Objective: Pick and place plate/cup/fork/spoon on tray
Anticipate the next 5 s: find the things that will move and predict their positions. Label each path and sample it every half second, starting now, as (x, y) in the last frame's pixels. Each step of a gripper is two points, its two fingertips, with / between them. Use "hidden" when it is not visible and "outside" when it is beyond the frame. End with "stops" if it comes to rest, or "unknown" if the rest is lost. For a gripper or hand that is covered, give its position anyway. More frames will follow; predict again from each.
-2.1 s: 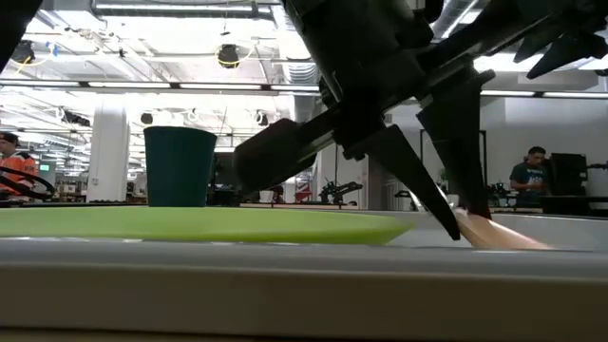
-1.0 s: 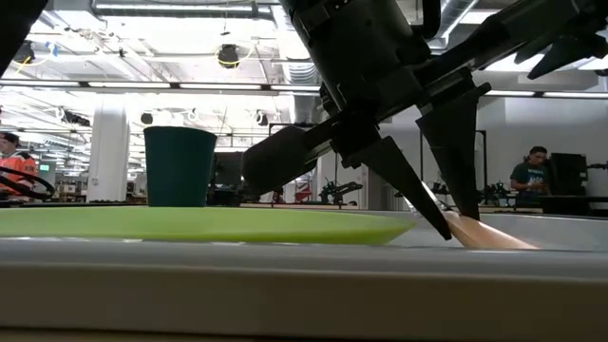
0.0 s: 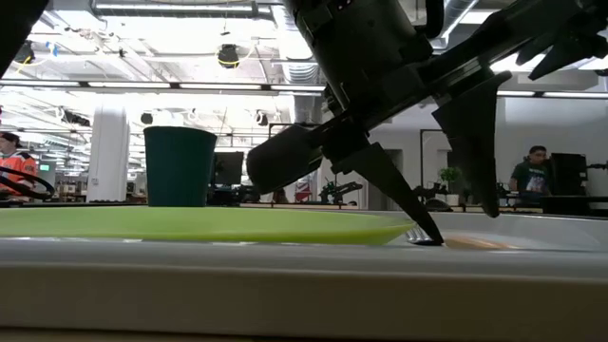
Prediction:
robot's left gripper: (447, 240)/(492, 218) (465, 188)/(515, 163) outside outside outside outside outside outside outside outside outside
robot's right gripper: (516, 67)/(532, 80) (518, 68)/(534, 81) (525, 73)/(541, 85) stops

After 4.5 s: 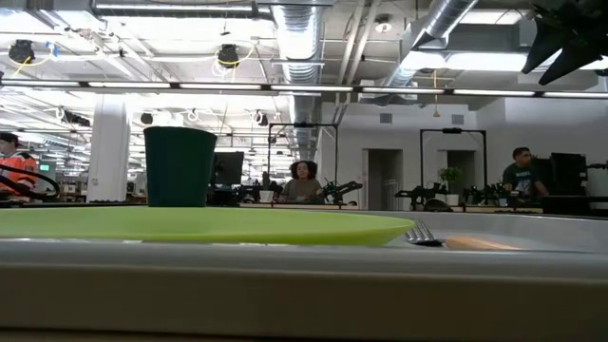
spoon with wooden handle: hidden hidden hidden hidden hidden hidden hidden hidden (29, 90) (96, 37) (197, 15)
robot's left gripper: outside outside outside outside outside outside outside outside (26, 130)/(26, 130) (126, 35)/(126, 35) (202, 9)/(202, 9)

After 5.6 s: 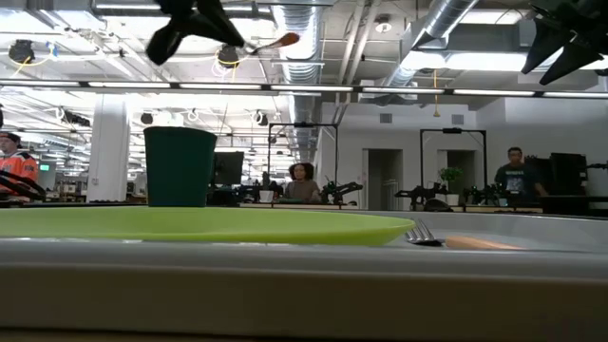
spoon with wooden handle: (271, 44) (320, 52) (397, 97) (480, 57) (500, 103) (520, 148) (540, 194) (527, 204) (515, 213) (504, 222) (498, 223)
robot's left gripper: (244, 45)/(244, 45) (291, 57)/(291, 57) (354, 99)/(354, 99) (422, 70)/(422, 70) (428, 76)/(428, 76) (469, 119)/(469, 119) (474, 158)/(474, 158) (465, 187)/(465, 187) (460, 191)/(460, 191) stops

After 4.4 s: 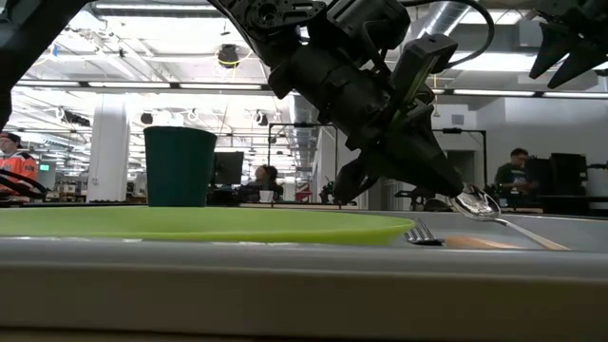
spoon with wooden handle: (505, 221) (499, 223) (493, 225) (487, 226) (487, 225) (485, 225) (480, 225) (475, 224) (468, 225) (467, 222) (489, 222)
robot's left gripper: (460, 191)/(460, 191) (459, 193)/(459, 193) (457, 194)/(457, 194) (447, 204)/(447, 203) (448, 202)/(448, 202) (443, 203)/(443, 203) (440, 203)/(440, 203) (439, 202)/(439, 202) (435, 201)/(435, 201) (433, 201)/(433, 201) (449, 193)/(449, 192)

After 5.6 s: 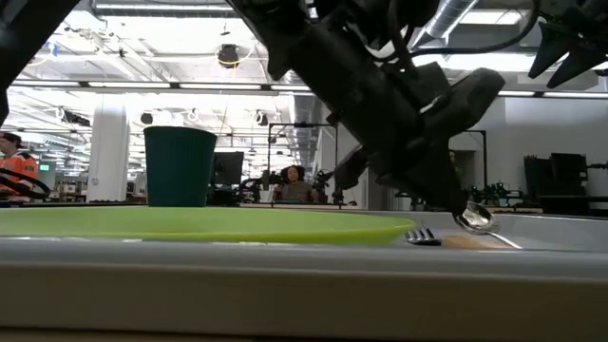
spoon with wooden handle: (490, 230) (490, 230) (489, 231) (493, 232) (496, 233) (499, 234) (505, 233) (505, 238) (503, 238) stops
robot's left gripper: (463, 208)/(463, 208) (459, 207)/(459, 207) (454, 208)/(454, 208) (456, 208)/(456, 208) (459, 209)/(459, 209) (463, 209)/(463, 209) (467, 206)/(467, 206) (469, 216)/(469, 216) (467, 217)/(467, 217) (465, 217)/(469, 216) (458, 218)/(477, 212)

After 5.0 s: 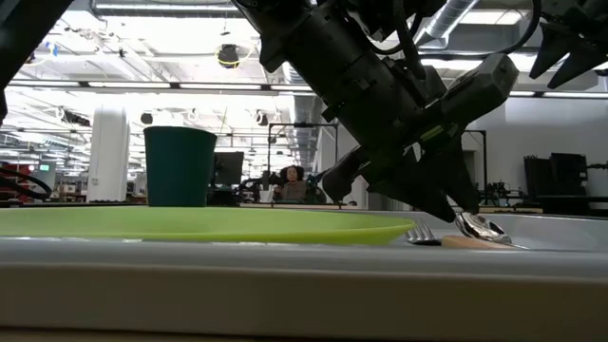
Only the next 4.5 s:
robot's left gripper: (458, 218)/(477, 212) (473, 156)/(494, 145) (457, 161)/(472, 155) outside outside (143, 29)/(141, 18) outside (62, 9)/outside (94, 34)/(80, 20) (131, 65)/(125, 56)
robot's right gripper: (531, 79)/(552, 89) (531, 79)/(552, 89) (531, 79)/(552, 89) (530, 78)/(551, 88) (501, 40)/(509, 61) outside/(516, 32) (513, 15)/(496, 50) (502, 43)/(475, 76) (495, 57)/(472, 74) (496, 86)/(472, 100)

